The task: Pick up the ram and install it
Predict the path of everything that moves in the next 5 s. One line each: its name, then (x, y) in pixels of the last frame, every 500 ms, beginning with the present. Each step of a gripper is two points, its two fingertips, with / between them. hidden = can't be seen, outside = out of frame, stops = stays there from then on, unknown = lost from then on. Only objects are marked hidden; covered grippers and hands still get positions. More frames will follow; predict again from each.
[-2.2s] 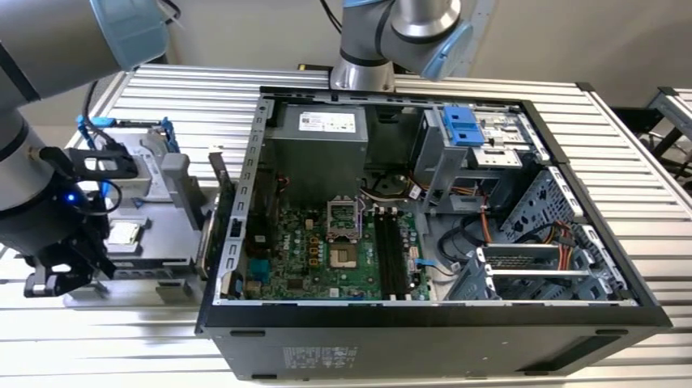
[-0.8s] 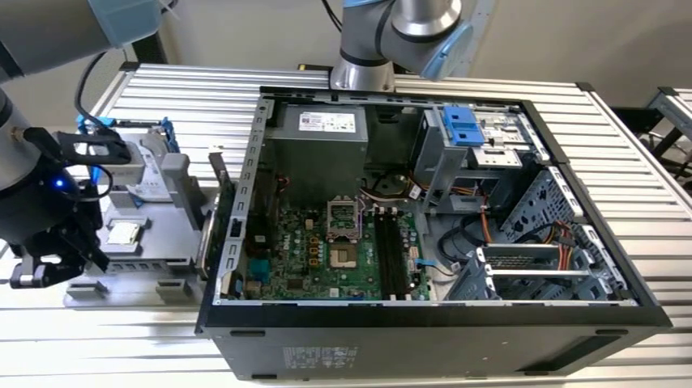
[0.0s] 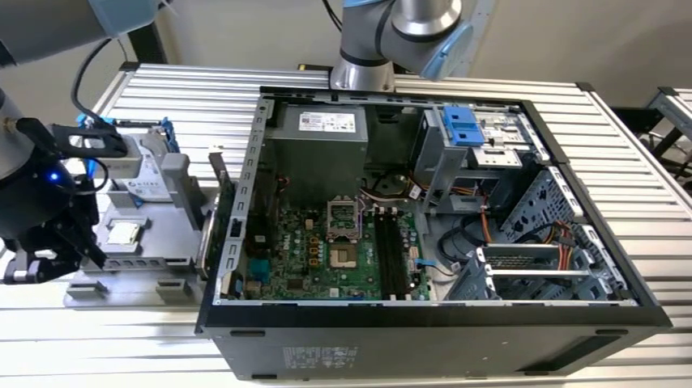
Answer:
RAM stick: (107, 263) (105, 262) (104, 260) (102, 257) (100, 254) (98, 252) (95, 248) (92, 245) (90, 242) (87, 238) (84, 235)
gripper: (95, 262)/(95, 262) (94, 261)/(94, 261) (93, 259)/(93, 259) (91, 257)/(91, 257) (88, 254)/(88, 254) (86, 251)/(86, 251) (83, 248)/(83, 248) (80, 244)/(80, 244) (77, 241)/(77, 241) (73, 237)/(73, 237) (70, 233)/(70, 233)

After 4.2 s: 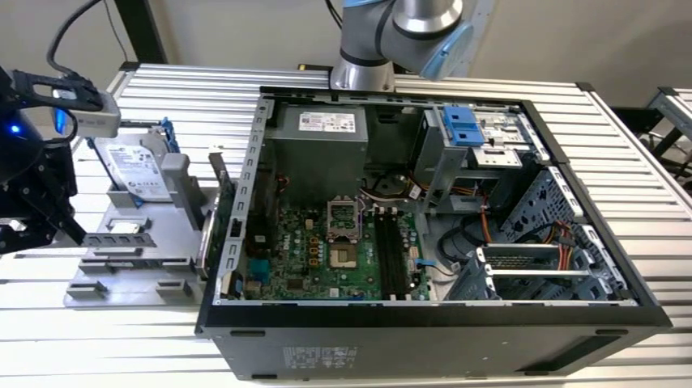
RAM stick: (89, 240) (86, 237) (83, 234) (81, 230) (78, 226) (75, 222) (70, 217) (66, 212) (62, 207) (57, 201) (52, 195)
gripper: (75, 239)/(75, 239) (72, 236)/(72, 236) (68, 232)/(68, 232) (66, 229)/(66, 229) (62, 225)/(62, 225) (58, 220)/(58, 220) (54, 216)/(54, 216) (50, 211)/(50, 211) (45, 206)/(45, 206) (40, 200)/(40, 200) (34, 194)/(34, 194)

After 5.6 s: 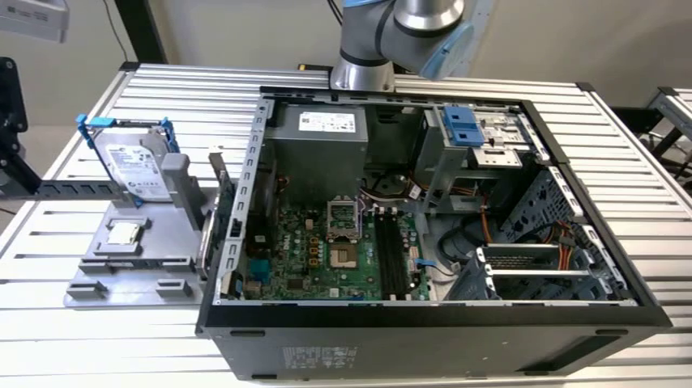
RAM stick: (47, 191) (46, 190) (50, 190) (60, 190) (71, 190) (81, 190) (90, 190) (97, 190) (104, 190) (111, 191) (118, 191)
gripper: (29, 188)/(29, 188) (28, 187)/(28, 187) (28, 187)/(28, 187) (34, 187)/(34, 187) (50, 187)/(50, 187) (64, 187)/(64, 187) (74, 187)/(74, 187) (82, 187)/(82, 187) (87, 187)/(87, 187) (95, 187)/(95, 187) (102, 188)/(102, 188)

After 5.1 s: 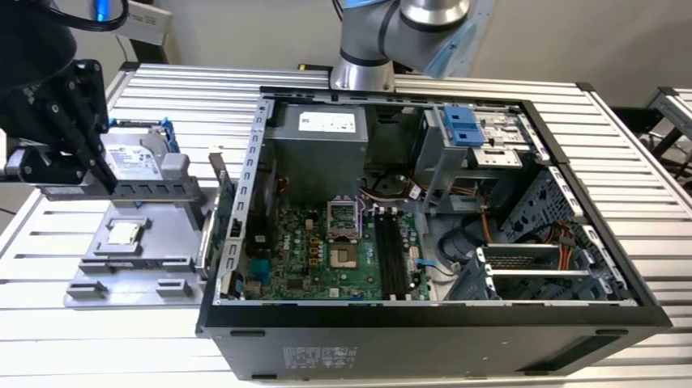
RAM stick: (119, 191) (128, 191) (141, 191) (154, 191) (165, 191) (174, 191) (183, 191) (194, 191) (204, 191) (213, 191) (226, 191)
gripper: (104, 188)/(104, 188) (113, 188)/(113, 188) (126, 188)/(126, 188) (141, 188)/(141, 188) (153, 188)/(153, 188) (162, 188)/(162, 188) (171, 188)/(171, 188) (183, 189)/(183, 189) (194, 189)/(194, 189) (203, 189)/(203, 189) (219, 189)/(219, 189)

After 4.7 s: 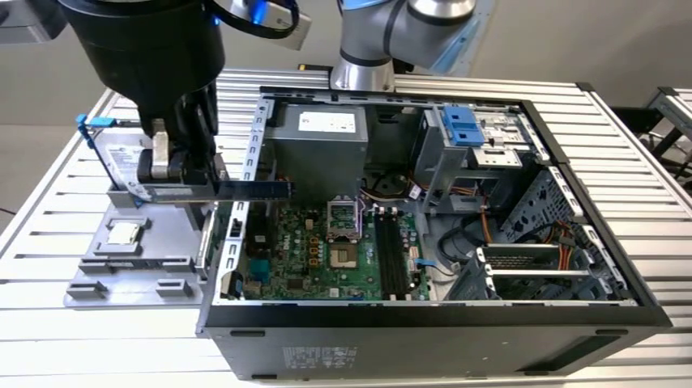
RAM stick: (217, 191) (232, 191) (246, 191) (260, 191) (275, 191) (289, 191) (303, 191) (319, 191) (338, 191) (357, 192) (370, 192)
gripper: (207, 189)/(207, 189) (224, 189)/(224, 189) (238, 189)/(238, 189) (249, 189)/(249, 189) (261, 190)/(261, 190) (277, 190)/(277, 190) (291, 190)/(291, 190) (305, 190)/(305, 190) (328, 190)/(328, 190) (345, 190)/(345, 190) (358, 191)/(358, 191)

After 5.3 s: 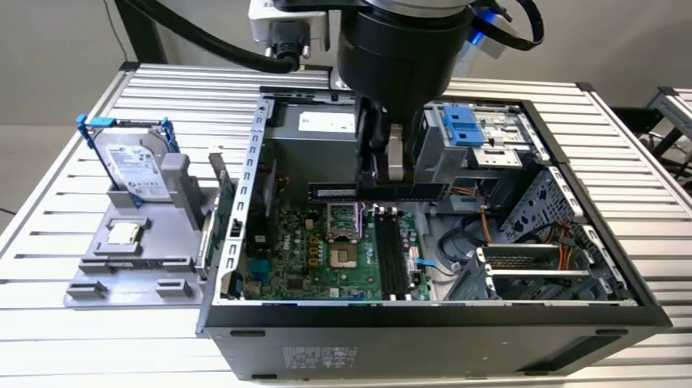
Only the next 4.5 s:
RAM stick: (378, 192) (392, 192) (405, 192) (418, 192) (432, 192) (445, 192) (457, 192) (466, 192) stops
gripper: (365, 191)/(365, 191) (378, 191)/(378, 191) (391, 191)/(391, 191) (403, 191)/(403, 191) (416, 191)/(416, 191) (429, 191)/(429, 191) (441, 191)/(441, 191) (453, 192)/(453, 192) stops

